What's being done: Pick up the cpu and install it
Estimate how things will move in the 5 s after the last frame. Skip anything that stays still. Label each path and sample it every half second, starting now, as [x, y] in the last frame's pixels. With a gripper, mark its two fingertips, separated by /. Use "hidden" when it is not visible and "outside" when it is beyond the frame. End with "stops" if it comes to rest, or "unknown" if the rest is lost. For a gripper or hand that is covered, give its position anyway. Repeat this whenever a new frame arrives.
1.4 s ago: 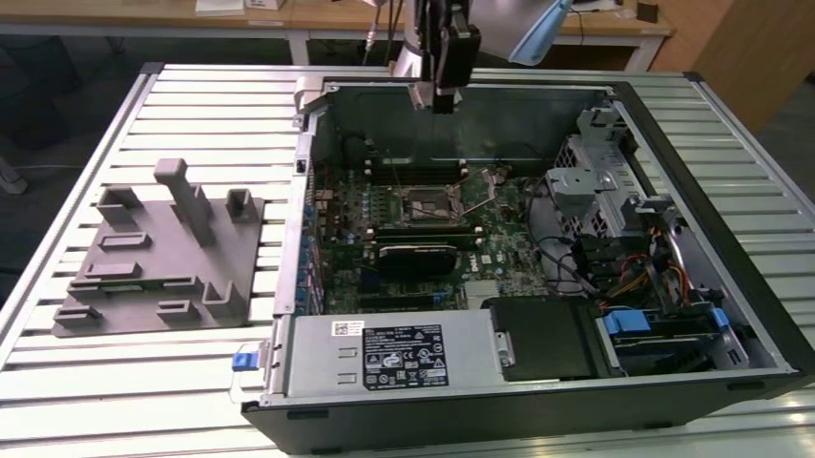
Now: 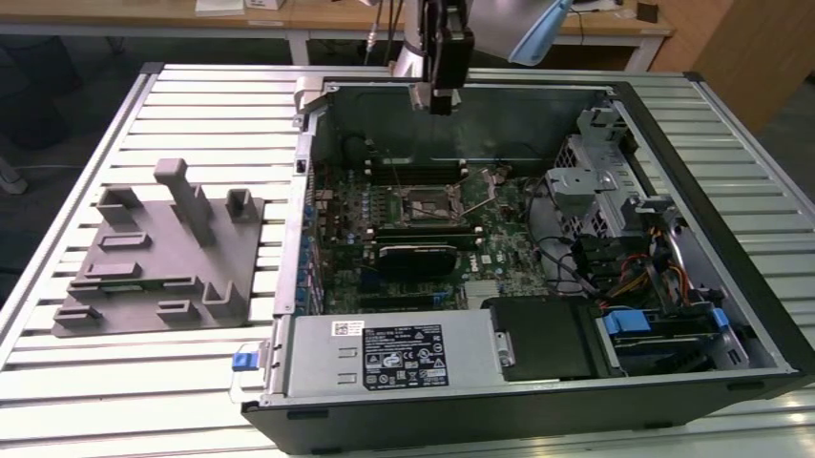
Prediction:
silver square CPU: [434, 95] [434, 96] [434, 96] [434, 96] [434, 99] [433, 103] [432, 108] [431, 112] [430, 117] [430, 121] [431, 127]
gripper: [437, 122]/[431, 97] [437, 122]/[431, 97] [436, 123]/[432, 98] [435, 123]/[432, 98] [435, 124]/[431, 99] [434, 128]/[430, 104] [433, 132]/[428, 108] [433, 137]/[427, 113] [432, 142]/[427, 117] [432, 145]/[427, 121] [431, 151]/[426, 127]

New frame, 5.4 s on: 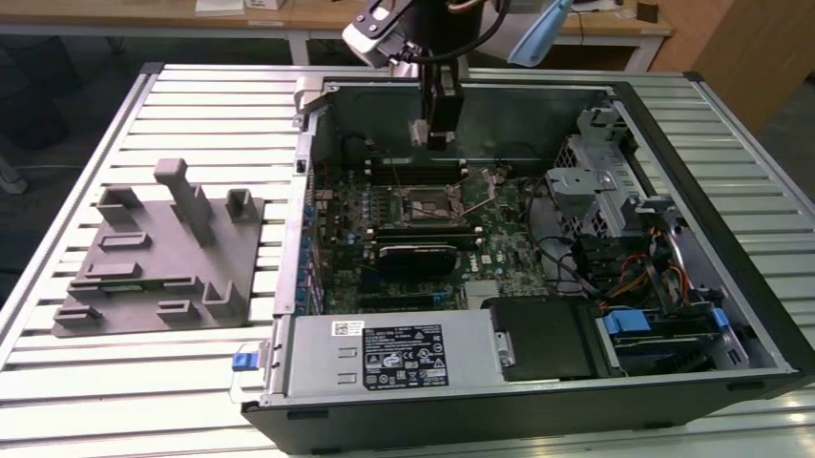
silver square CPU: [432, 131] [432, 134] [433, 136] [433, 138] [434, 139] [435, 143] [436, 148] [437, 152] [436, 157] [436, 161] [436, 164]
gripper: [434, 156]/[429, 132] [435, 159]/[431, 135] [436, 160]/[431, 136] [436, 162]/[431, 138] [436, 163]/[431, 139] [436, 165]/[431, 141] [437, 171]/[432, 147] [439, 174]/[434, 150] [439, 179]/[434, 155] [438, 184]/[433, 160] [437, 188]/[433, 164]

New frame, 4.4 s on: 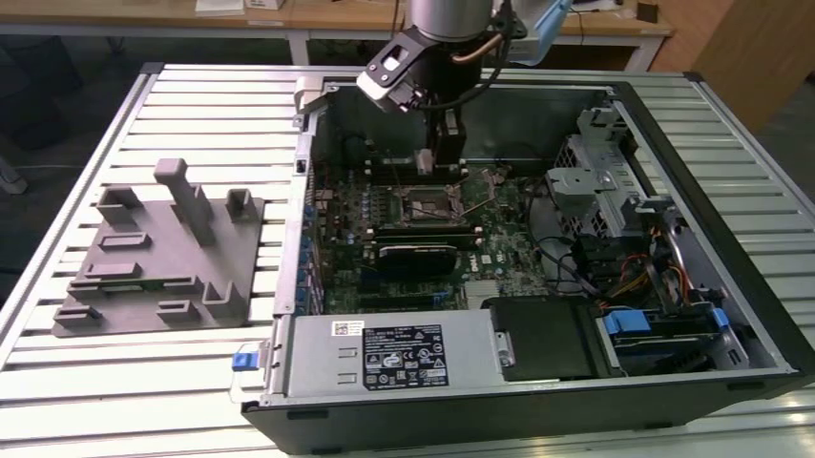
silver square CPU: [436, 160] [436, 164] [436, 167] [436, 170] [435, 174] [435, 178] [434, 181] [434, 185] [433, 189] stops
gripper: [438, 183]/[433, 159] [437, 187]/[433, 164] [437, 189]/[433, 166] [437, 192]/[432, 169] [436, 197]/[432, 173] [436, 200]/[431, 177] [435, 203]/[431, 180] [435, 206]/[430, 183] [434, 209]/[430, 186] stops

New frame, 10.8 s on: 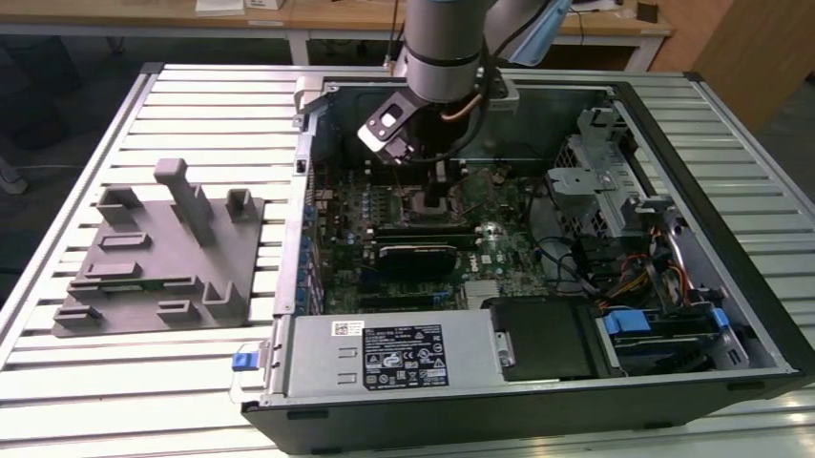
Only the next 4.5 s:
gripper: [431, 212]/[428, 195] [430, 206]/[429, 198] [429, 200]/[429, 199] [430, 199]/[430, 198] [430, 197]/[430, 197] [430, 196]/[430, 196] [430, 194]/[430, 194] [431, 191]/[431, 191] [431, 185]/[431, 184] [433, 175]/[433, 175]

